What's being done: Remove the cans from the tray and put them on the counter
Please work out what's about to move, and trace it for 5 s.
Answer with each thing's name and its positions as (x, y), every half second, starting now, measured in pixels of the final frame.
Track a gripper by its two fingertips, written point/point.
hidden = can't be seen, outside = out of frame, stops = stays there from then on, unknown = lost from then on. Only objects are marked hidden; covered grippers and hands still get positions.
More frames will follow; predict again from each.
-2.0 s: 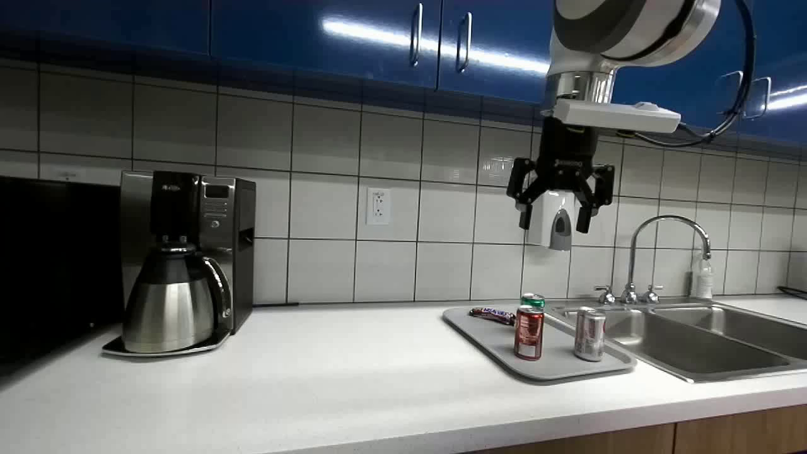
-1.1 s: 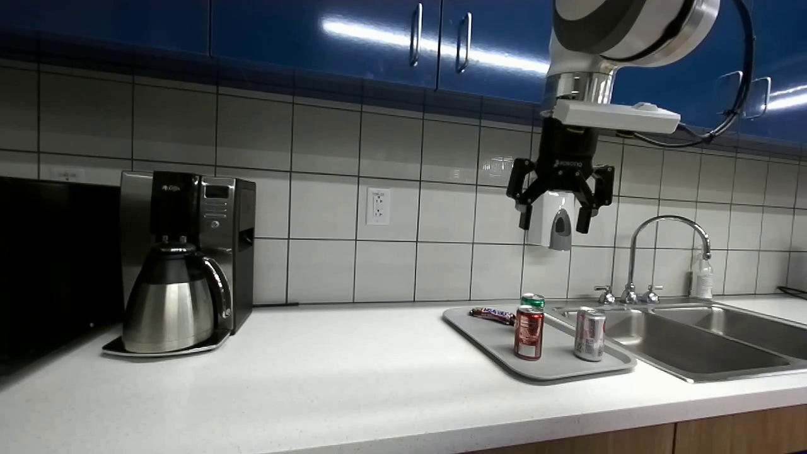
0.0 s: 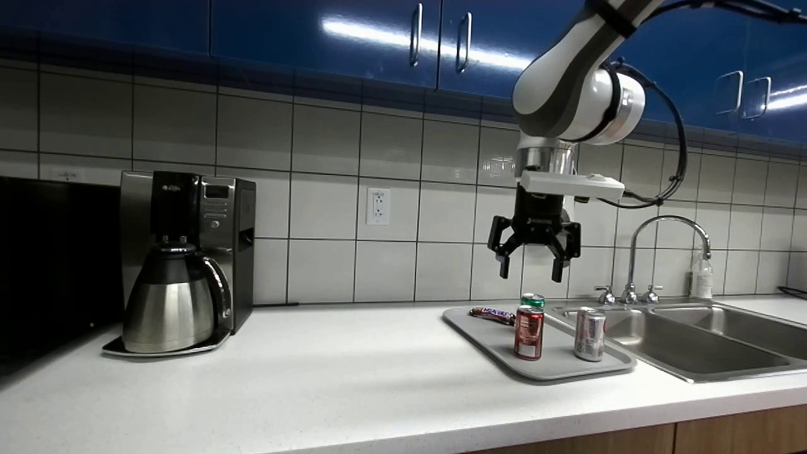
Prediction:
red soda can: (528, 333) (528, 333) (528, 333) (528, 333) (528, 333) (528, 333) (528, 333) (528, 333) (522, 329) (497, 302) (478, 306)
gripper: (553, 280)/(506, 278) (561, 288)/(517, 288) (567, 291)/(526, 294) (560, 296)/(521, 299) (553, 303)/(515, 306) (547, 313)/(509, 316) (549, 320)/(511, 324) (548, 325)/(512, 329) (538, 325)/(513, 327) (511, 296)/(486, 297) (491, 300)/(466, 302)

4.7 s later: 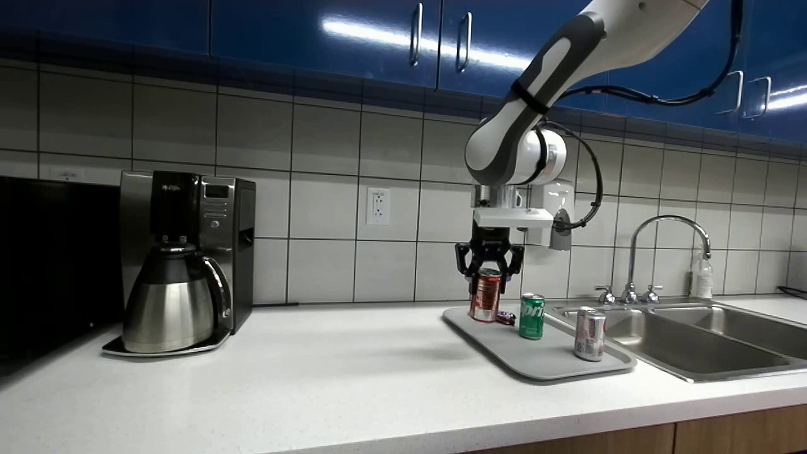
red soda can: (484, 296) (472, 315) (471, 328) (470, 340) (469, 347) stops
gripper: (499, 293)/(474, 294) (487, 310)/(461, 312) (484, 334)/(457, 336) (486, 340)/(455, 344) (489, 328)/(448, 332) (489, 287)/(450, 288) (527, 270)/(491, 271) (555, 269)/(521, 271) (558, 279)/(525, 281) (552, 290)/(520, 292) (551, 299)/(519, 302)

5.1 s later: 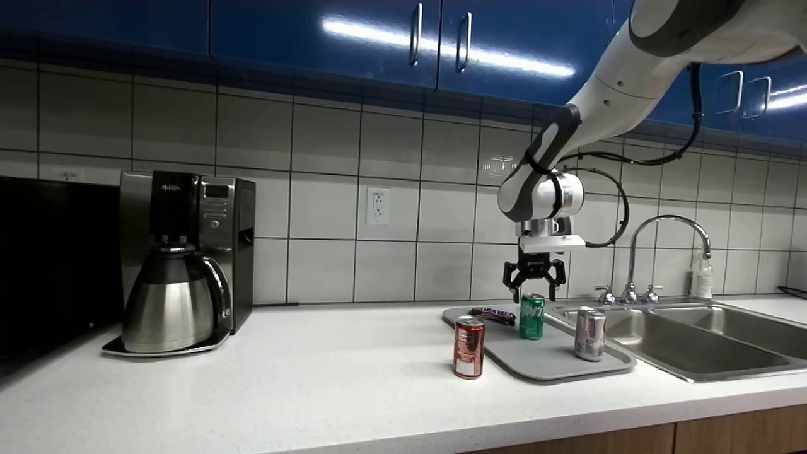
green soda can: (531, 317) (531, 317) (531, 317) (531, 317) (532, 317) (525, 313) (505, 302) (485, 291) (468, 297) (458, 311) (455, 318)
gripper: (551, 300)/(518, 303) (550, 309)/(517, 312) (551, 314)/(518, 318) (551, 311)/(519, 314) (546, 315)/(524, 317) (545, 310)/(523, 312) (533, 289)/(511, 291) (501, 287)/(479, 288) (481, 295)/(458, 296) (472, 311)/(448, 312) (467, 317)/(443, 319)

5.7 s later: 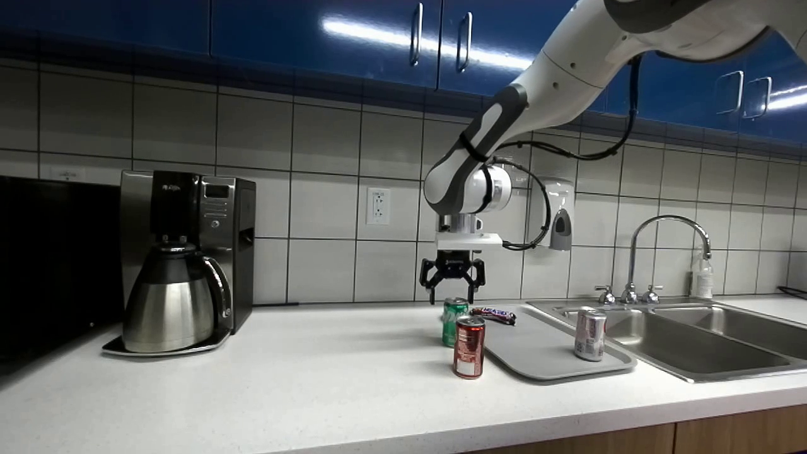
gripper: (469, 304)/(434, 305) (467, 270)/(432, 272) (494, 268)/(459, 270) (544, 271)/(507, 273) (605, 279)/(565, 282) (640, 300)/(598, 304) (632, 302)/(591, 306) (618, 297)/(578, 302) (609, 301)/(570, 306) (607, 306)/(569, 312) (608, 313)/(569, 318)

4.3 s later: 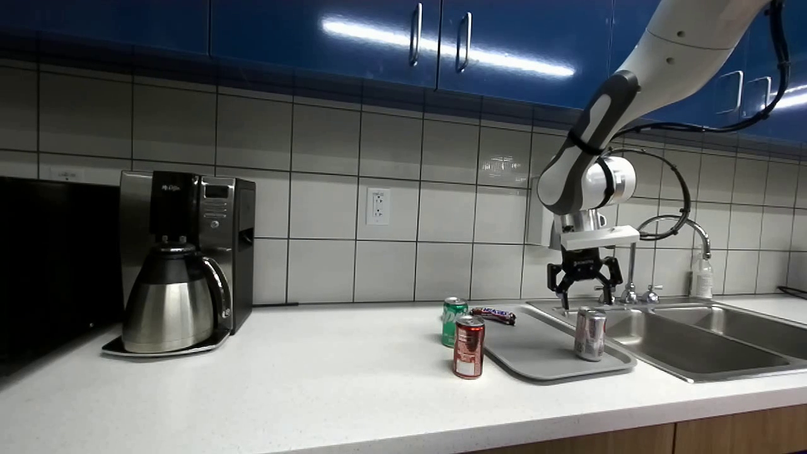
silver soda can: (589, 334) (589, 334) (589, 334) (589, 334) (589, 334) (589, 334) (589, 334) (586, 333) (584, 323) (590, 316) (604, 318)
gripper: (607, 304)/(568, 309) (607, 310)/(569, 316) (609, 318)/(570, 324) (611, 321)/(571, 326) (613, 321)/(574, 326) (610, 321)/(570, 325) (606, 324)/(572, 327) (601, 326)/(574, 328) (597, 317)/(570, 317) (604, 308)/(575, 308) (620, 312)/(590, 311)

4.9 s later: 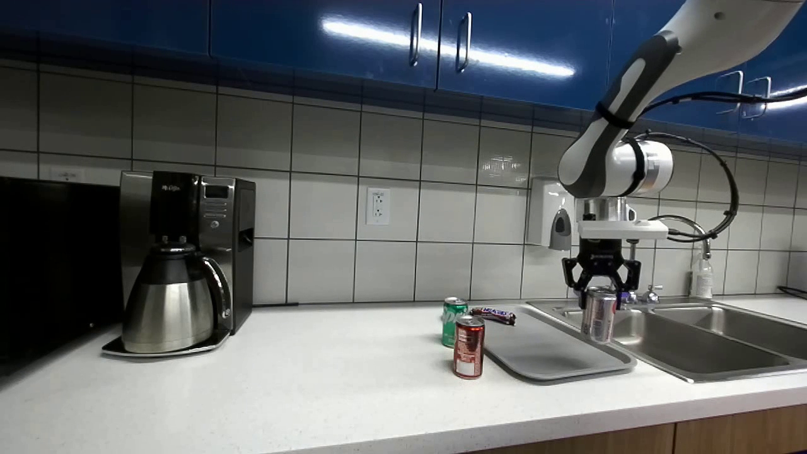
silver soda can: (599, 315) (617, 324) (634, 333) (652, 342) (656, 349) (656, 352) (654, 354) (652, 357) (650, 359) stops
gripper: (615, 309)/(585, 308) (634, 318)/(602, 316) (652, 324)/(619, 324) (671, 335)/(635, 334) (674, 340)/(638, 339) (674, 343)/(638, 343) (671, 346)/(636, 346) (670, 348)/(635, 348) (669, 349)/(634, 350) stops

